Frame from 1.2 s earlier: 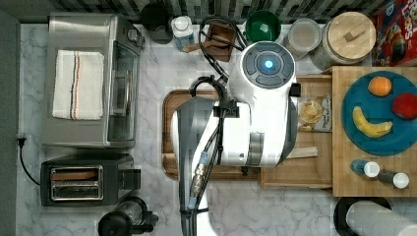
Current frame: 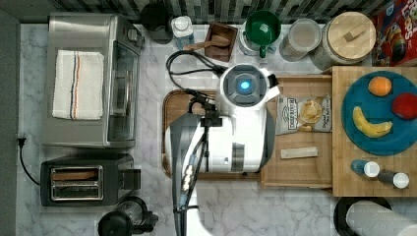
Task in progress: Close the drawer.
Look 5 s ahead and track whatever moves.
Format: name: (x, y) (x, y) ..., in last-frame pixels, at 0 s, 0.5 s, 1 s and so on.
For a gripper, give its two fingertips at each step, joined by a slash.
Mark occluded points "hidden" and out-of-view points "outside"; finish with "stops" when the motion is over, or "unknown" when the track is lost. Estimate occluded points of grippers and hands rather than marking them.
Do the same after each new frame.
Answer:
wooden drawer with black handle: (295, 130) (295, 130) (295, 130) (295, 130) (295, 130) (304, 130) (321, 130) (338, 130) (357, 130) (365, 130) (365, 130)
robot gripper: (231, 104)/(233, 108) (203, 109)/(206, 113) (208, 110)/(211, 113) (219, 110)/(222, 114) (237, 114)/(239, 117) (249, 116)/(252, 119) (267, 118)/(269, 122) (285, 120)/(287, 124) (304, 119)/(306, 123) (312, 118)/(314, 122) (312, 118)/(314, 121)

